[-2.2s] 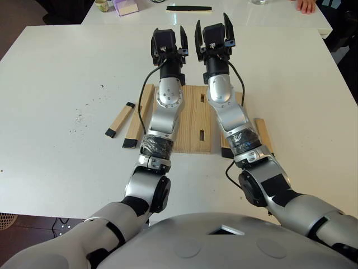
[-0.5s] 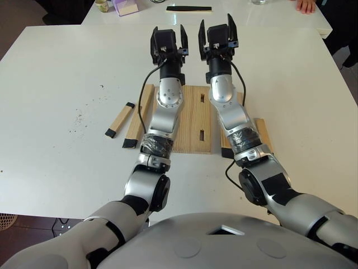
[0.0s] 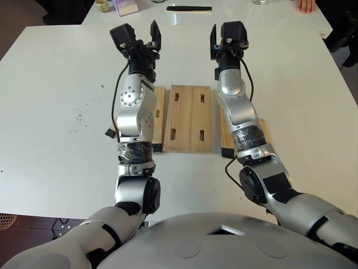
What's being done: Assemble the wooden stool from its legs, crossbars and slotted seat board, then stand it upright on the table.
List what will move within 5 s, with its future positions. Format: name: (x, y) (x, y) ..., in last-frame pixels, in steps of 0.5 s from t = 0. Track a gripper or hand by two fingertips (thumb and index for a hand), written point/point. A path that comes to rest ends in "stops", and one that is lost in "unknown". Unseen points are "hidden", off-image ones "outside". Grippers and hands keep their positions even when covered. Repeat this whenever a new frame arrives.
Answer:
short wooden crossbar with two black ends: (120, 119) (120, 119) (120, 119) (114, 91) (119, 44) (174, 9) (204, 23) (214, 21) (229, 38) (247, 91) (249, 104)
left gripper: (132, 28)/(154, 20) (109, 80)/(127, 81) (102, 118)/(116, 125) (103, 99)/(114, 105) (111, 57)/(119, 62) (164, 19)/(174, 27) (183, 43)/(193, 55) (181, 51)/(191, 62) (170, 51)/(181, 56) (160, 32)/(176, 29) (166, 28)/(184, 26)
right gripper: (215, 24)/(241, 22) (211, 22)/(236, 17) (211, 29)/(235, 26) (213, 29)/(235, 27) (216, 24)/(234, 23) (217, 0)/(227, 0) (223, 0)/(227, 0) (227, 0)/(232, 0) (233, 24)/(236, 20) (240, 90)/(241, 79) (242, 104)/(243, 94)
human hand: (298, 10)/(303, 13) (329, 12)/(334, 16) outside outside outside outside outside outside outside outside outside

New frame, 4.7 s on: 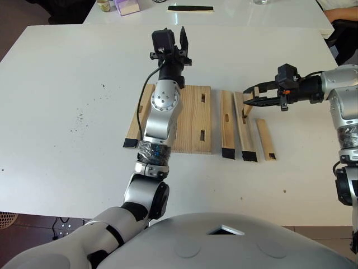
short wooden crossbar with two black ends: (249, 103) (249, 105) (249, 108) (250, 107) (251, 106) (252, 109) (252, 112) (252, 112) (252, 112) (252, 112) (245, 110)
left gripper: (166, 28)/(183, 26) (167, 29)/(184, 26) (167, 29)/(184, 26) (165, 30)/(181, 27) (161, 32)/(178, 29) (160, 33)/(177, 30) (159, 34)/(176, 32) (156, 34)/(173, 30) (144, 30)/(162, 24) (148, 29)/(166, 25) (159, 35)/(176, 32)
right gripper: (243, 103)/(243, 92) (242, 105)/(242, 95) (242, 107)/(242, 98) (241, 108)/(242, 98) (237, 96)/(241, 85) (233, 80)/(239, 67) (226, 78)/(233, 64) (213, 90)/(220, 71) (224, 132)/(238, 118) (233, 137)/(252, 127) (228, 139)/(246, 132)

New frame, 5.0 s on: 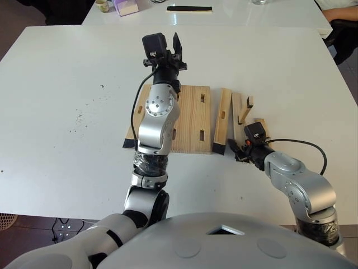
short wooden crossbar with two black ends: (245, 110) (251, 105) (253, 65) (255, 24) (256, 5) (255, 18) (255, 32) (232, 35) (193, 81) (181, 105) (184, 109)
pale wooden leg with black tip: (239, 127) (242, 120) (234, 86) (226, 52) (217, 34) (206, 43) (195, 52) (179, 52) (151, 86) (145, 106) (149, 109)
left gripper: (159, 35)/(176, 32) (163, 37)/(180, 34) (167, 23)/(183, 21) (170, 9)/(186, 8) (176, 6)/(191, 8) (187, 20)/(197, 27) (197, 35)/(204, 46) (186, 39)/(192, 52) (157, 74)/(162, 90) (151, 95)/(155, 111) (156, 98)/(157, 115)
right gripper: (228, 139)/(246, 132) (241, 132)/(253, 127) (234, 103)/(245, 93) (228, 75)/(237, 59) (223, 64)/(231, 44) (220, 78)/(227, 58) (218, 92)/(222, 71) (221, 90)/(223, 69) (236, 80)/(243, 62) (240, 78)/(249, 62) (235, 80)/(244, 64)

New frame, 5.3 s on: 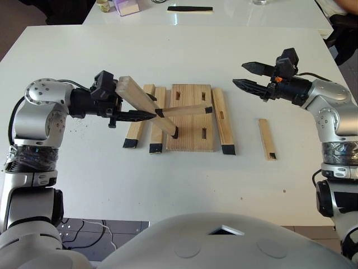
short wooden crossbar with two black ends: (184, 110) (197, 117) (198, 124) (200, 120) stops
pale wooden leg with black tip: (150, 109) (162, 113) (163, 116) (165, 117) stops
wooden leg with black tip: (139, 116) (139, 116) (139, 116) (139, 116) (139, 116) (139, 116) (139, 116) hidden (175, 8) (186, 12) (194, 16)
slotted wooden seat board: (191, 118) (197, 116) (197, 121) stops
left gripper: (157, 99)/(157, 115) (171, 105)/(171, 123) (172, 111)/(171, 128) (161, 114)/(166, 132) (121, 106)/(134, 122) (127, 115)/(144, 120) (126, 131)/(144, 134) (102, 52)/(119, 53) (125, 13)/(143, 28) (156, 30)/(174, 55) (161, 39)/(178, 65)
right gripper: (232, 80)/(242, 65) (220, 98)/(229, 84) (213, 103)/(224, 89) (221, 97)/(231, 85) (230, 92)/(242, 82) (228, 95)/(240, 86) (227, 99)/(240, 89) (232, 41)/(249, 35) (239, 1)/(255, 0) (229, 0)/(239, 0) (221, 0)/(229, 0)

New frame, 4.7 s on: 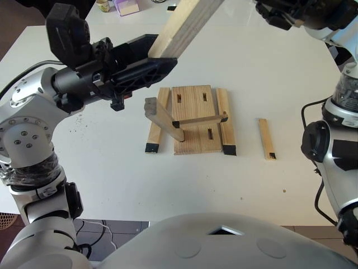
short wooden crossbar with two black ends: (200, 120) (200, 120) (200, 120) (200, 120) (200, 123) (200, 126) (200, 129) (200, 127) (201, 121) (200, 116) (197, 112)
pale wooden leg with black tip: (165, 119) (165, 119) (165, 119) (165, 119) (165, 119) (165, 119) (164, 118) (163, 116) (165, 111) (165, 108) (164, 105)
wooden leg with black tip: (193, 14) (195, 17) (196, 16) (239, 80) (241, 93) (243, 105) (248, 116) (248, 125) (245, 121) (242, 115) (237, 110)
slotted wooden seat board: (195, 119) (195, 119) (195, 119) (195, 119) (197, 121) (199, 122) (201, 124) (201, 124) (202, 119) (202, 116) (201, 114)
left gripper: (161, 35)/(178, 61) (161, 42)/(177, 67) (166, 32)/(177, 53) (95, 44)/(108, 39) (94, 49)/(107, 43) (94, 55)/(106, 48) (90, 59)/(101, 51) (82, 53)/(93, 45) (89, 44)/(102, 38) (159, 43)/(181, 48) (196, 71)/(212, 79)
right gripper: (221, 0)/(229, 0) (221, 0)/(229, 0) (224, 0)/(229, 0) (223, 91)/(225, 75) (224, 104)/(227, 87) (226, 117)/(229, 99) (230, 127)/(233, 108) (230, 134)/(234, 117) (228, 131)/(231, 113) (225, 125)/(228, 108) (221, 120)/(223, 104)

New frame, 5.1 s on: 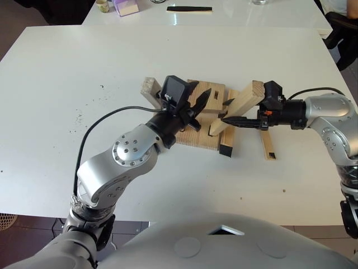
short wooden crossbar with two black ends: (197, 112) (193, 110) (186, 108) (189, 106) (193, 104) (199, 105) (203, 107) (201, 106) (198, 105) stops
pale wooden leg with black tip: (163, 105) (159, 104) (149, 104) (155, 100) (160, 98) (166, 100) (170, 103) (168, 103) (165, 102) stops
wooden leg with black tip: (236, 109) (231, 105) (219, 101) (221, 101) (224, 99) (231, 97) (237, 98) (234, 97) (231, 96) (230, 96) (229, 98)
slotted wooden seat board: (200, 114) (198, 113) (192, 110) (195, 108) (196, 107) (197, 107) (198, 109) (197, 109) stops
left gripper: (199, 81)/(211, 88) (201, 95)/(209, 95) (196, 88)/(204, 86) (136, 67)/(144, 65) (116, 63)/(124, 63) (141, 76)/(148, 77) (143, 77)/(150, 76) (145, 83)/(151, 83) (146, 89)/(152, 90) (148, 69)/(156, 70) (151, 31)/(163, 31)
right gripper: (220, 119)/(223, 103) (216, 117)/(217, 101) (204, 115)/(204, 99) (207, 113)/(208, 97) (210, 110)/(211, 95) (220, 111)/(222, 94) (231, 112)/(236, 93) (234, 99)/(240, 87) (238, 87)/(244, 81) (235, 61)/(242, 59) (227, 27)/(236, 26)

